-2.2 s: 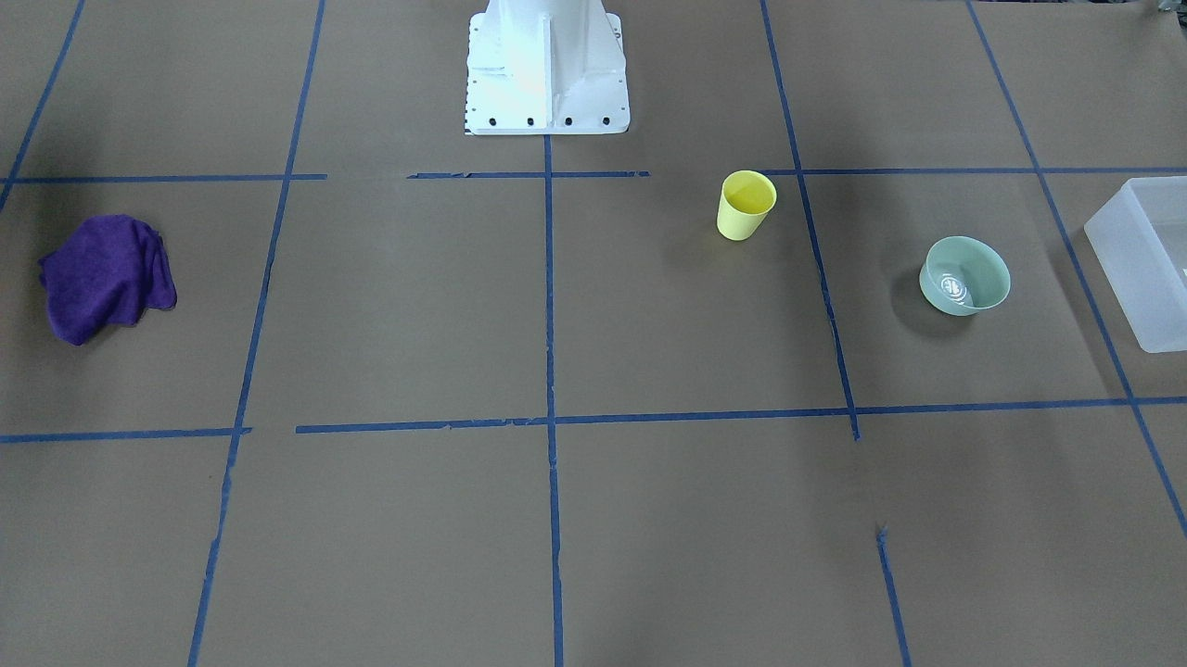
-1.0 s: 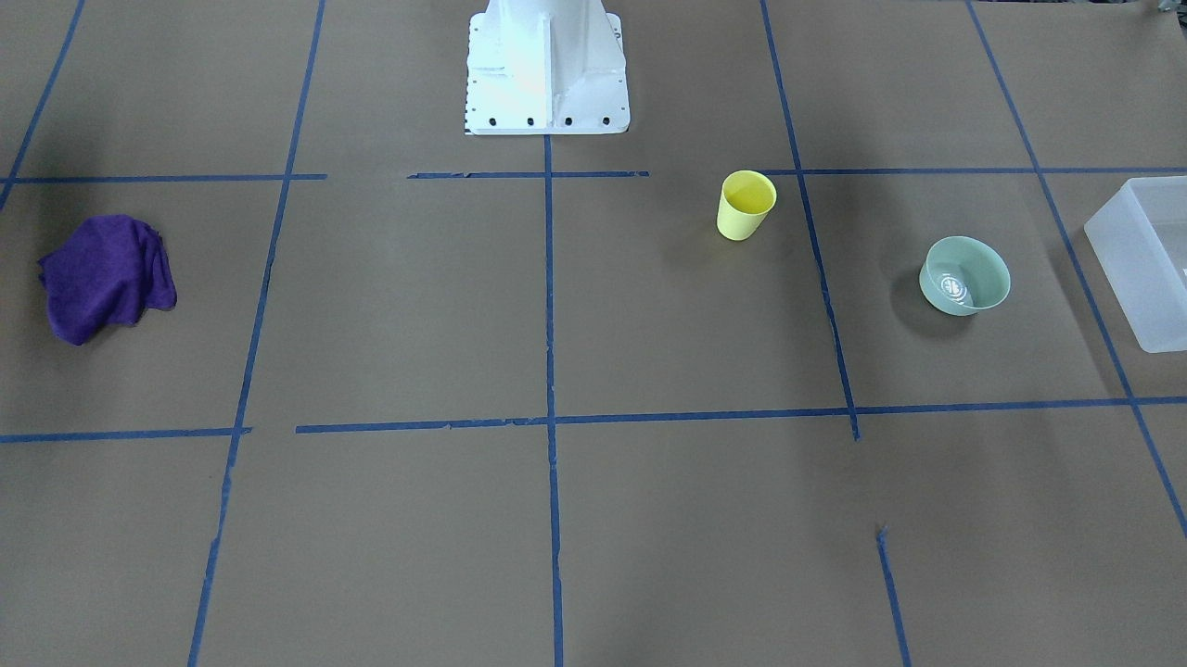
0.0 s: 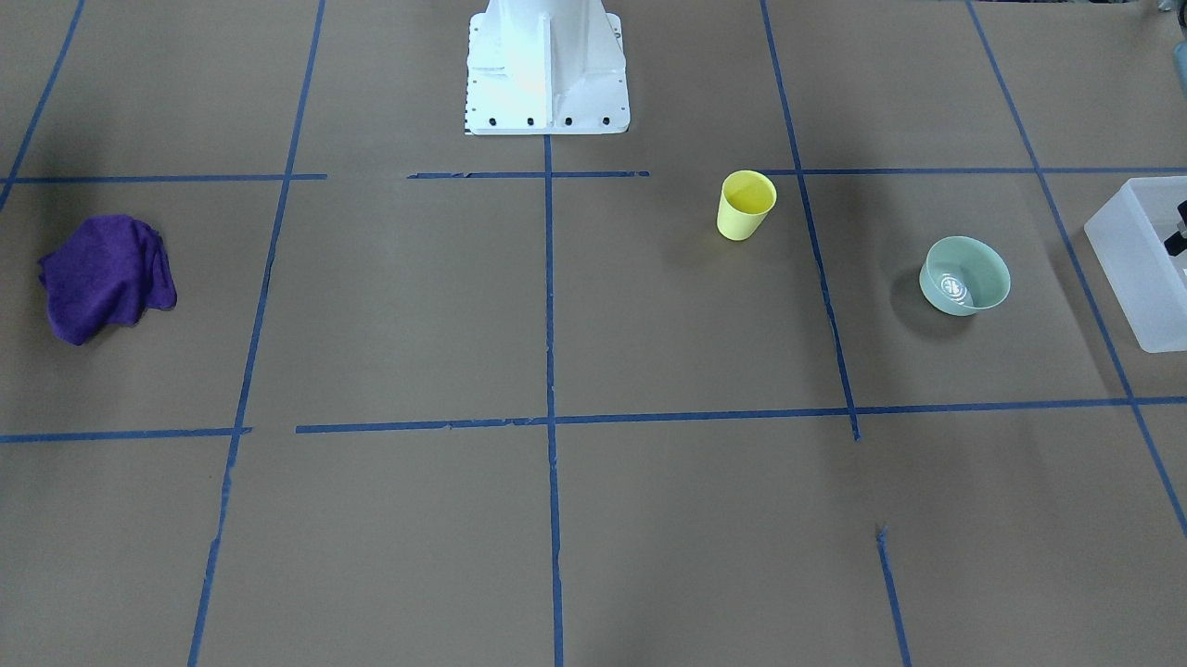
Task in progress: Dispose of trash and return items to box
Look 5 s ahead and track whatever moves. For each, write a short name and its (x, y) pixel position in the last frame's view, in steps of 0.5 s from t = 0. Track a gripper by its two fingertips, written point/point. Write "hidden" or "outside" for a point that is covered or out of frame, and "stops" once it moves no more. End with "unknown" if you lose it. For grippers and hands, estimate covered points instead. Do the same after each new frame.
yellow cup: (746, 206) (746, 206) (746, 206) (746, 206) (746, 206) (746, 206) (746, 206) (783, 209) (849, 216) (913, 222) hidden
robot's left gripper: outside/(1170, 251) (1067, 263)/(1003, 249) (868, 233)/(811, 223) (809, 201)/(753, 191) (812, 196)/(756, 189) (799, 204)/(743, 199) (793, 210)/(746, 207) (767, 208)/(757, 207) (778, 206)/(776, 206) (953, 228)/(951, 227) outside

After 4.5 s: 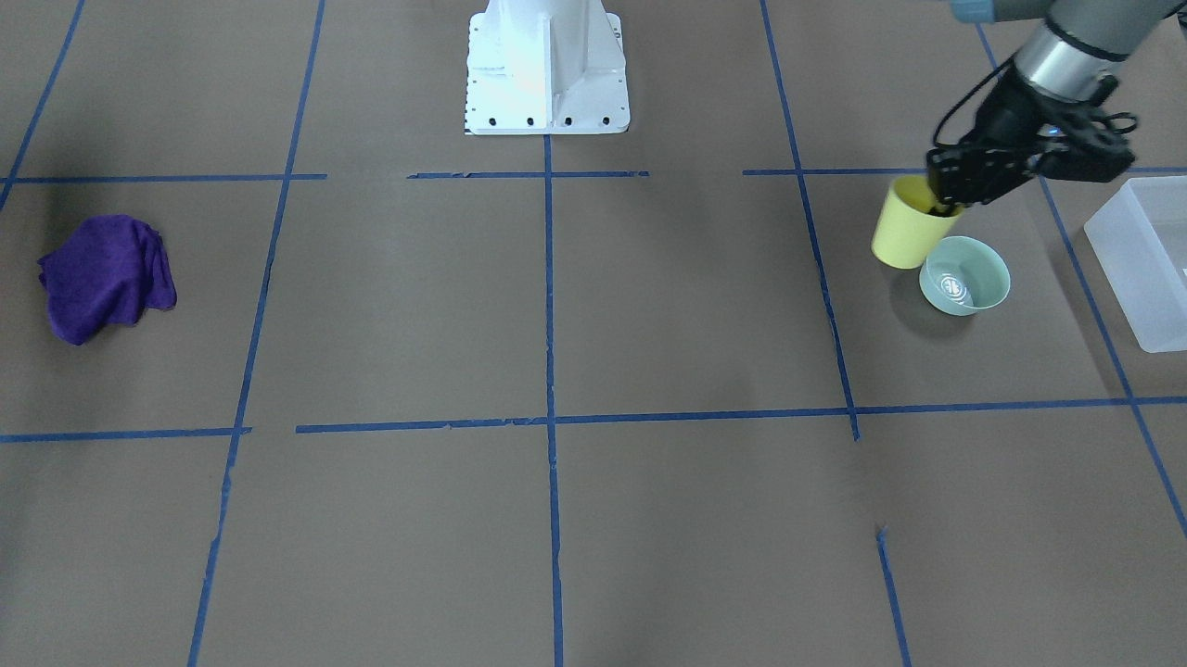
yellow cup: (913, 222) hidden hidden hidden hidden hidden (1183, 254) stops
robot's left gripper: (942, 227)/(940, 227) (1185, 231)/(1183, 231) outside outside outside outside outside outside outside outside outside

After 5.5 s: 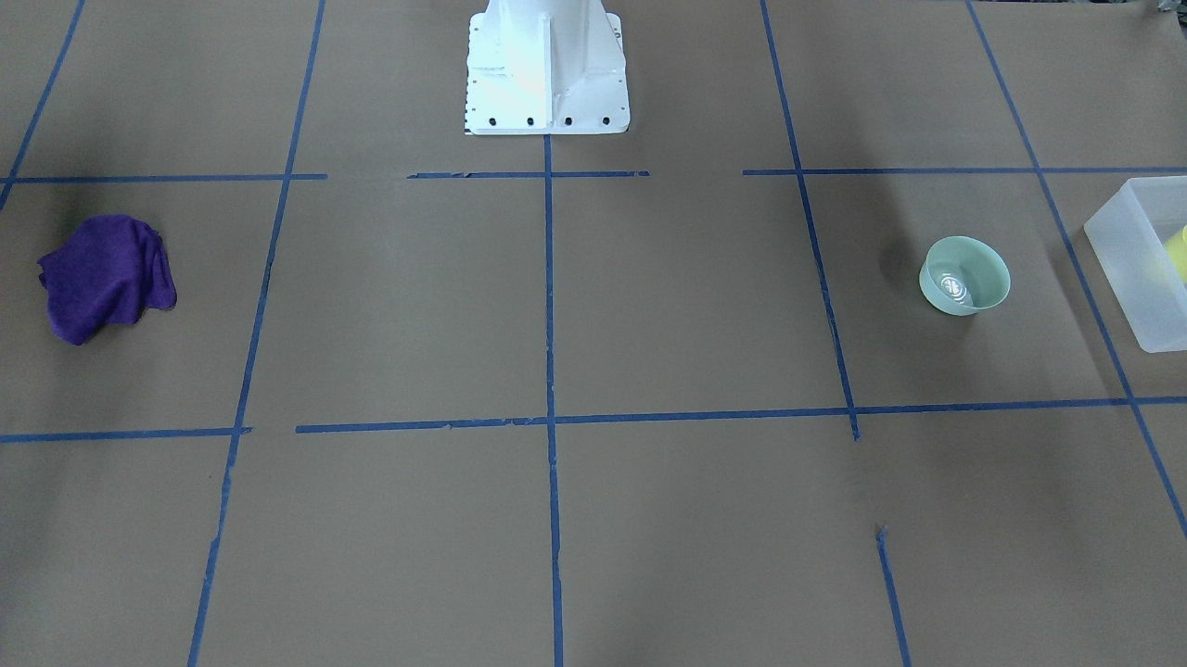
purple cloth: (106, 276) (106, 276) (106, 276) (97, 273) (80, 266) (62, 260) (52, 256) hidden hidden hidden hidden
robot's left gripper: outside outside outside outside outside outside outside/(1156, 228) (1180, 244)/(1121, 233) (1158, 248)/(1101, 237) (1143, 251)/(1087, 239) (1086, 261)/(1028, 249)
robot's right gripper: outside (55, 242)/outside (84, 287)/(18, 304) (98, 303)/(62, 310) (89, 296)/(88, 296) (24, 249)/(22, 250) outside outside outside outside outside

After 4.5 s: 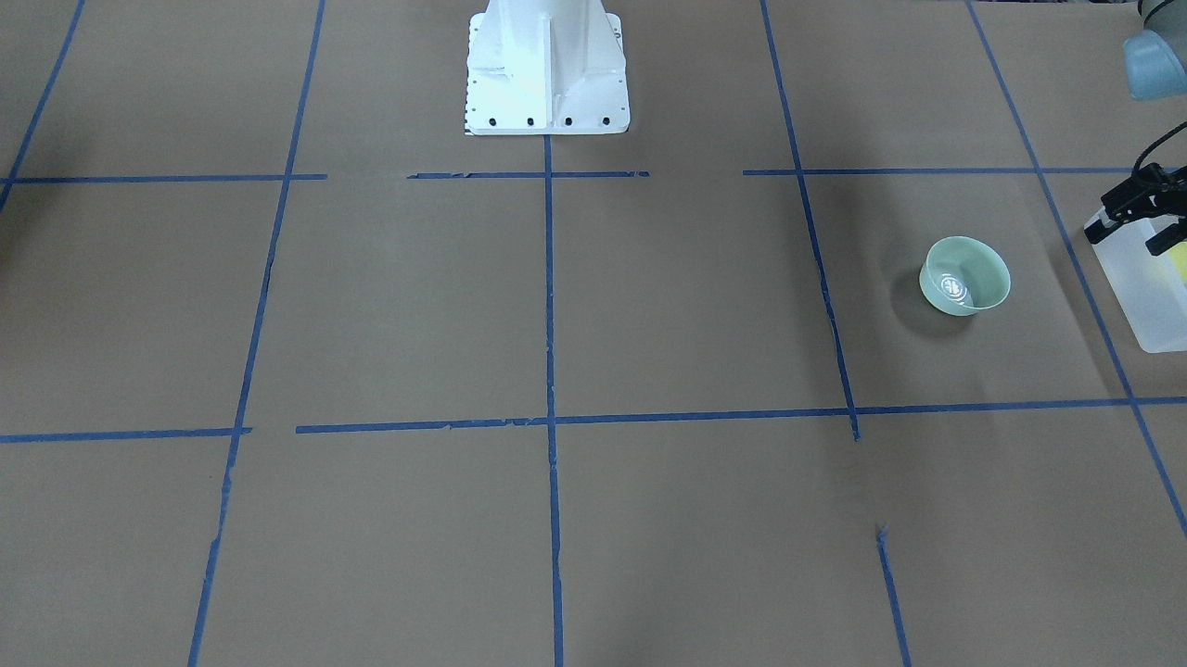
pale green bowl: (964, 276) (964, 276) (964, 276) (964, 276) (964, 276) (964, 276) (964, 276) (965, 271) (966, 262) (962, 240) hidden
robot's left gripper: (1145, 251)/(1089, 239) (1088, 260)/(1030, 249) (1080, 264)/(1021, 253) (1083, 263)/(1023, 253) (1075, 265)/(1014, 257) (1042, 264)/(983, 259) (1030, 272)/(975, 266) (1015, 276)/(981, 272) (992, 275)/(988, 275) (1012, 237)/(1009, 236) (1168, 220)/(1166, 219)

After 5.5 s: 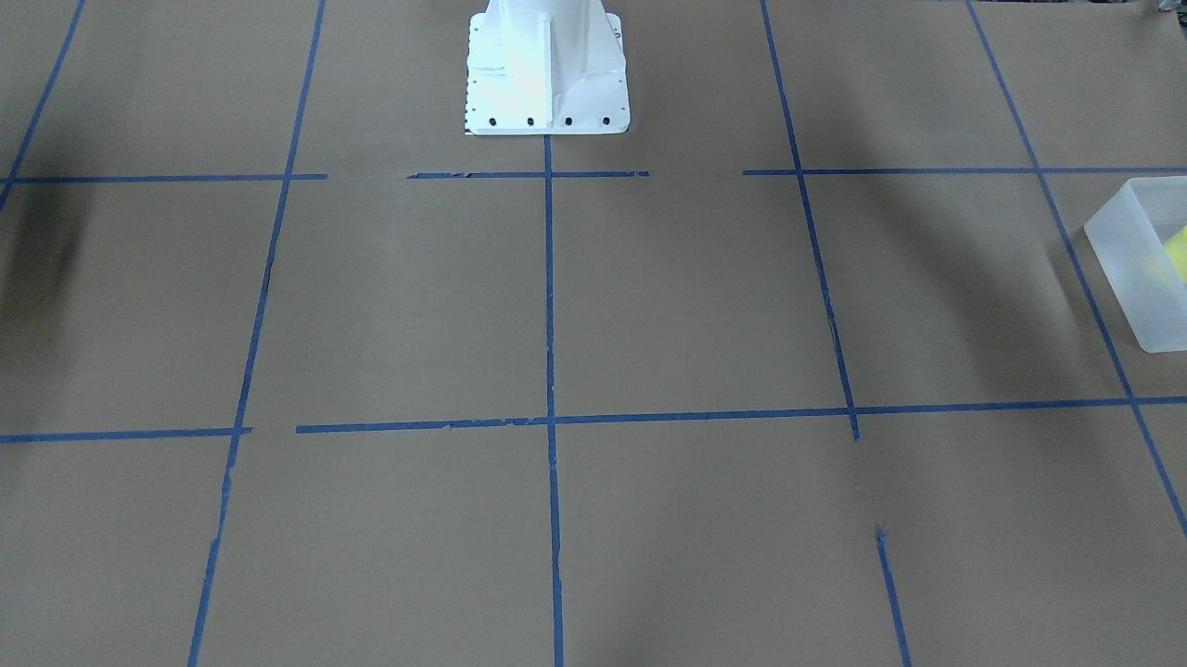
robot's left gripper: outside outside outside outside outside outside outside outside outside outside outside/(1135, 183)

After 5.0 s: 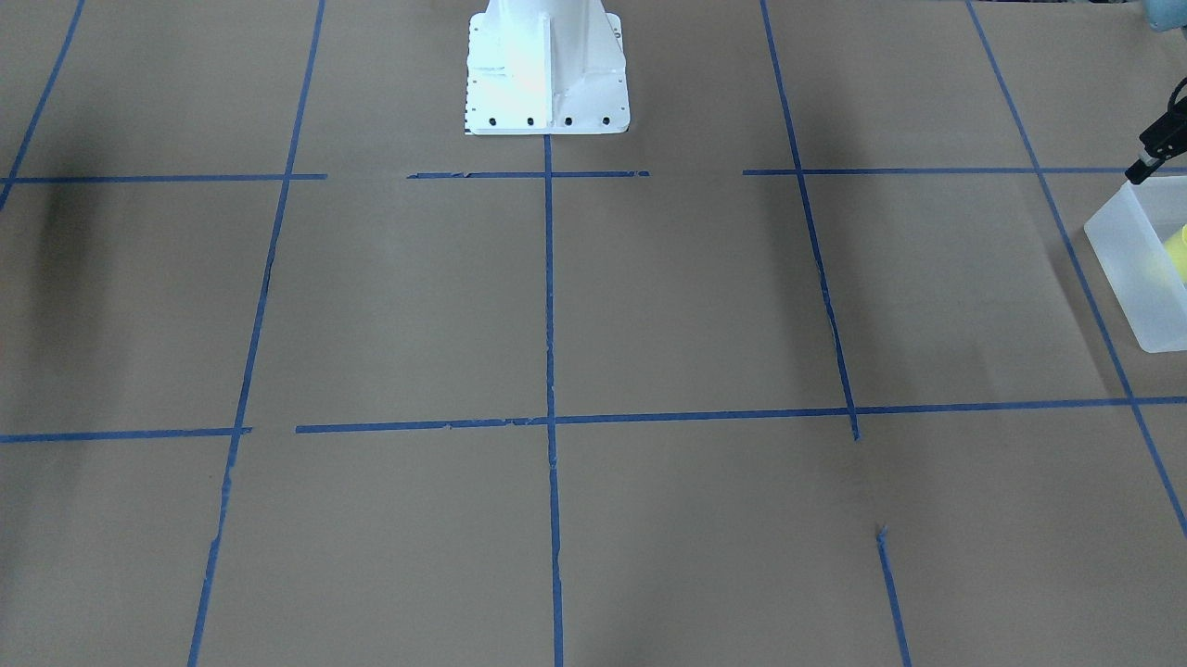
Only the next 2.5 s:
robot's left gripper: outside/(1132, 182) (1147, 179)/(1090, 171) (1178, 173)/(1111, 164) outside/(1177, 150) outside/(1174, 145) outside/(1166, 146)

